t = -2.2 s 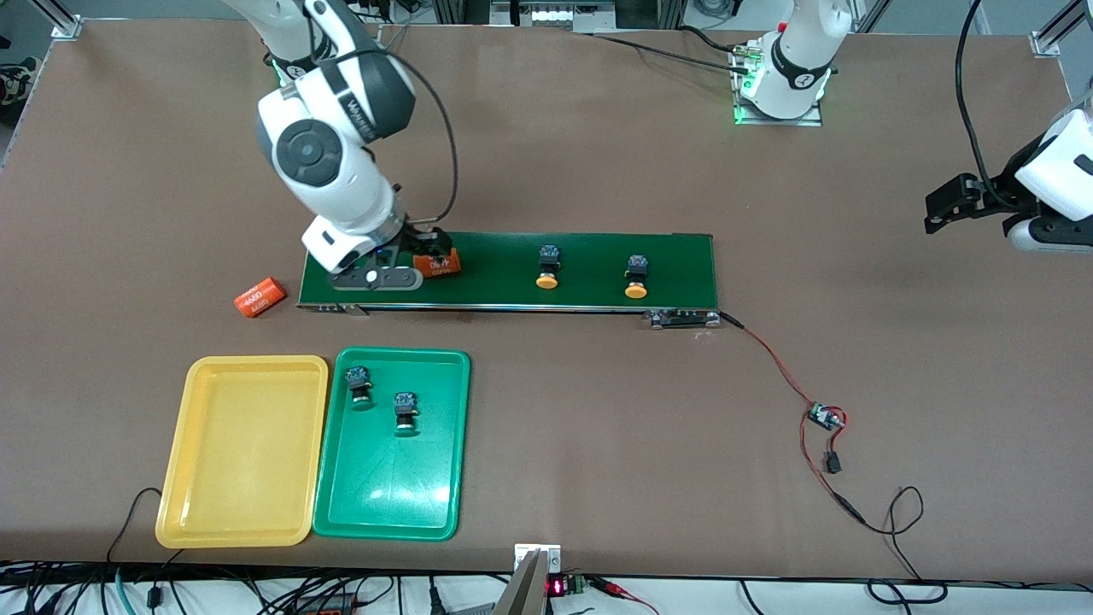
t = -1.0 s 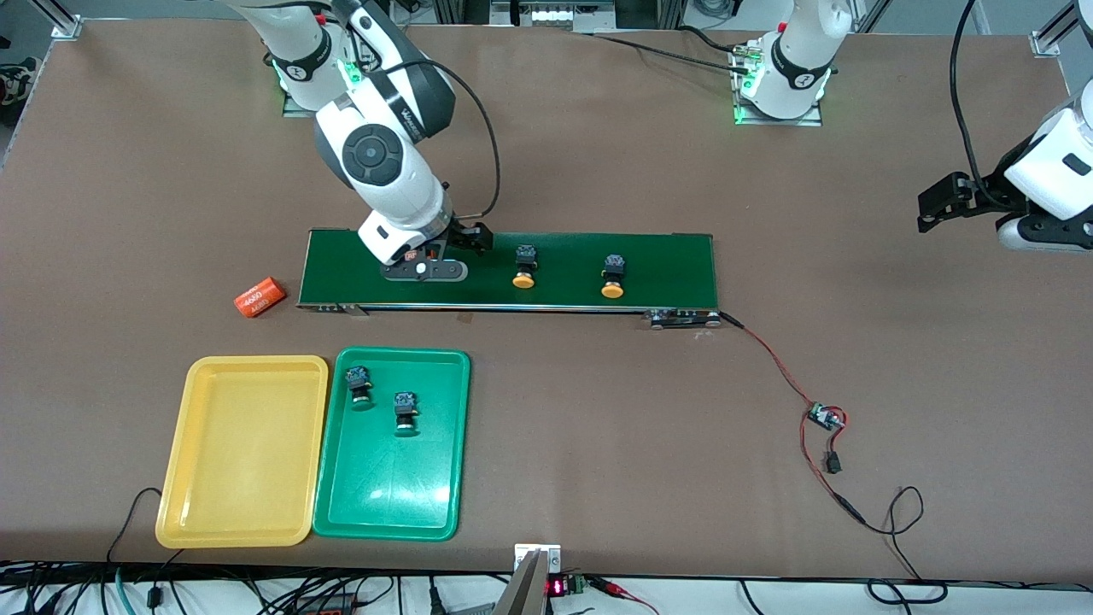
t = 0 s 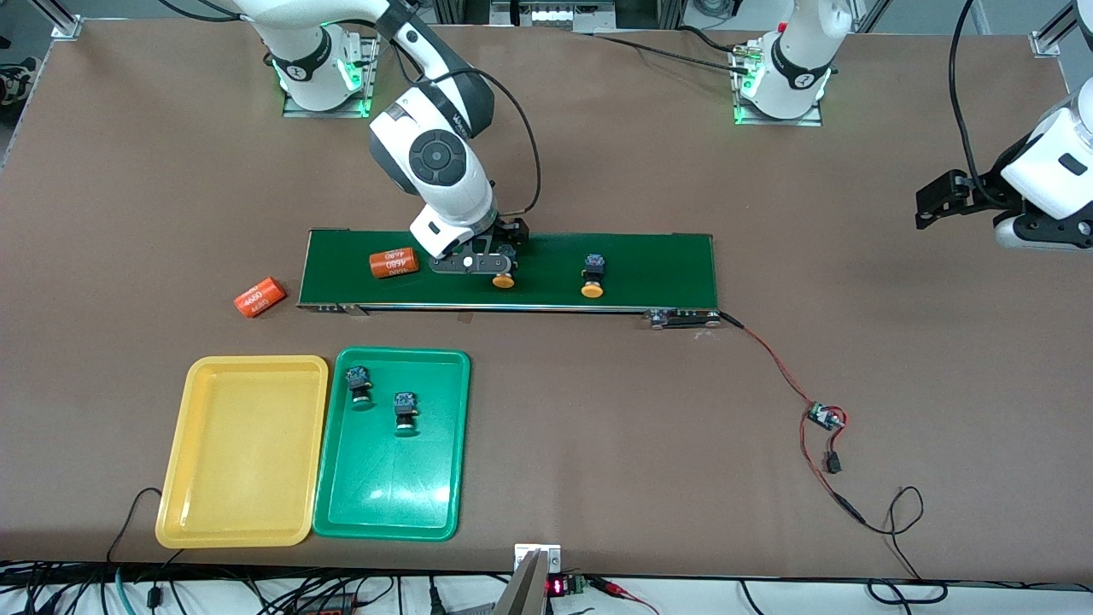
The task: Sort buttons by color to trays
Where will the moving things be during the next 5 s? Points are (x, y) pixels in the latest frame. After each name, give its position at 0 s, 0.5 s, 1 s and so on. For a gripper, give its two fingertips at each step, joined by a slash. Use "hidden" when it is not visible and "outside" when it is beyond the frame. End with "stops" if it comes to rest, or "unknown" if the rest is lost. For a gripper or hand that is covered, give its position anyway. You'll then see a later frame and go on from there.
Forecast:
yellow push button with black body: (504, 266) hidden hidden hidden hidden hidden (212, 374) (212, 408) (219, 416) (227, 418) (234, 419)
yellow push button with black body: (593, 277) (583, 277) (572, 276) (561, 275) (551, 275) (541, 275) (532, 275) (521, 275) (510, 275) (500, 275) (490, 275)
orange cylinder: (393, 263) (383, 263) (374, 264) (363, 265) hidden (342, 265) (333, 265) (323, 265) (308, 269) (292, 274) (279, 279)
robot's left gripper: (919, 223)/(991, 227) (913, 222)/(984, 227) (913, 222)/(984, 227) (913, 222)/(984, 227) (914, 222)/(985, 227) (916, 219)/(987, 223) (909, 217)/(980, 223) (901, 216)/(972, 223) (894, 213)/(965, 221) stops
robot's right gripper: (466, 244)/(513, 244) (466, 254)/(511, 255) (469, 261)/(505, 261) (467, 271)/(487, 271) (397, 285)/(420, 284) (282, 317)/(305, 315) (215, 355)/(238, 350) (205, 408)/(229, 403) (218, 415)/(240, 411) (204, 417)/(252, 407) (217, 394)/(266, 389)

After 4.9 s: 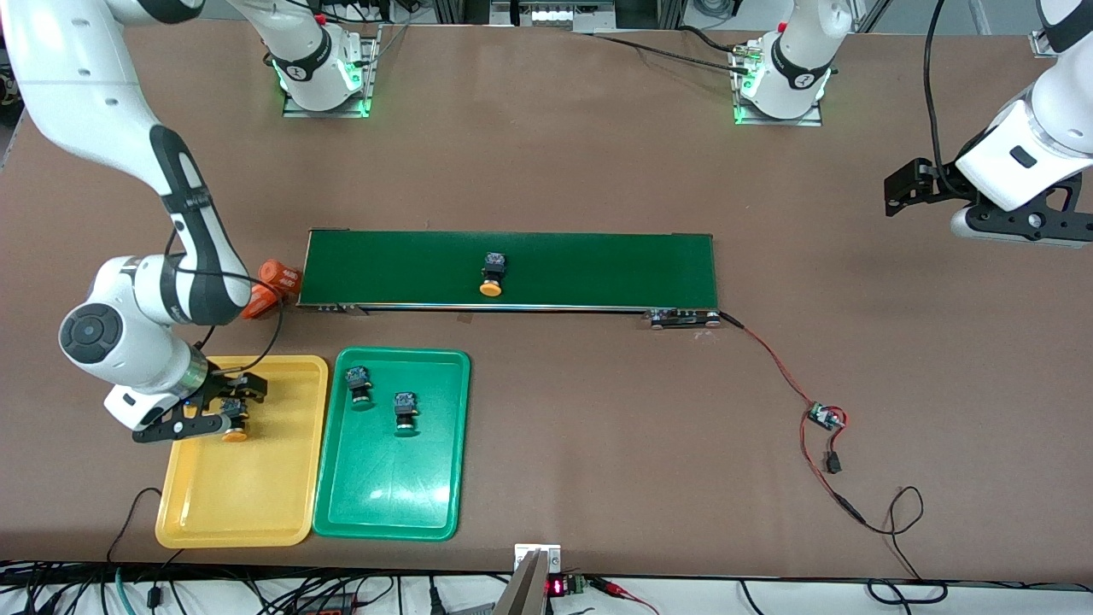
yellow push button with black body: (492, 275) (481, 275) (471, 275) (460, 275) (449, 275) (437, 274) (429, 274) (420, 283) (367, 316) (300, 362) (274, 398)
robot's right gripper: (210, 405)/(260, 397) (251, 346)/(301, 345) (315, 295)/(364, 299) (381, 274)/(428, 278) (404, 262)/(450, 265) (401, 266)/(447, 266) (404, 267)/(448, 267) (414, 273)/(434, 272) (370, 310)/(391, 309) (291, 361)/(314, 359) (265, 395)/(287, 393)

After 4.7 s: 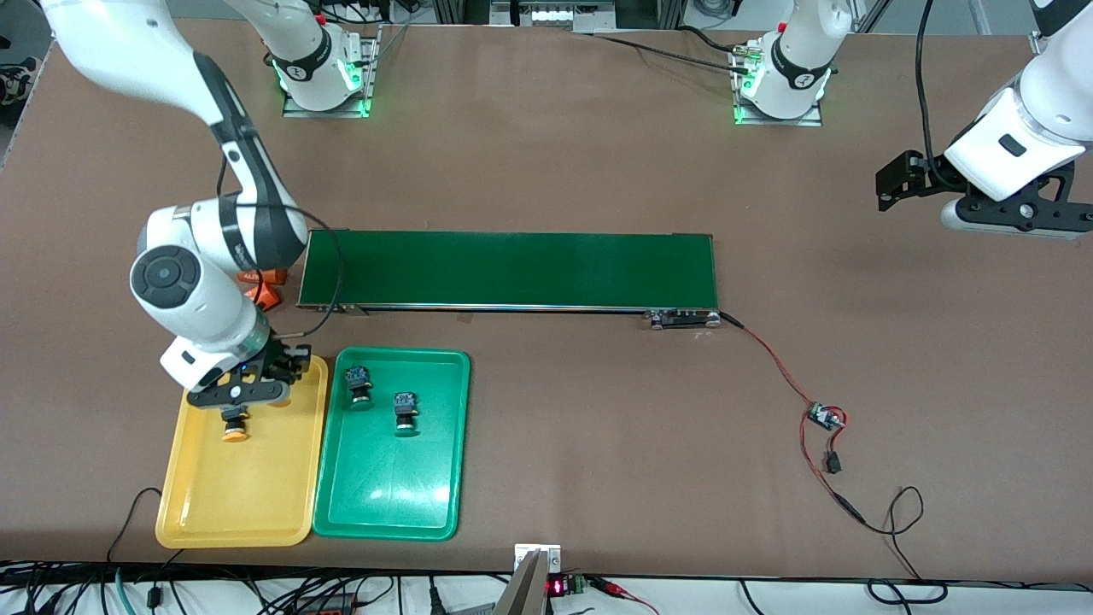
yellow push button with black body: (280, 384) (269, 411) (263, 419) stops
robot's right gripper: (275, 376)/(298, 374) (263, 408)/(285, 405) (251, 414)/(278, 411) (224, 412)/(276, 407) (199, 360)/(257, 360) (137, 274)/(204, 278) (116, 234)/(185, 241) (133, 226)/(199, 231) (100, 227)/(168, 230) (87, 227)/(156, 230) (88, 230)/(157, 233)

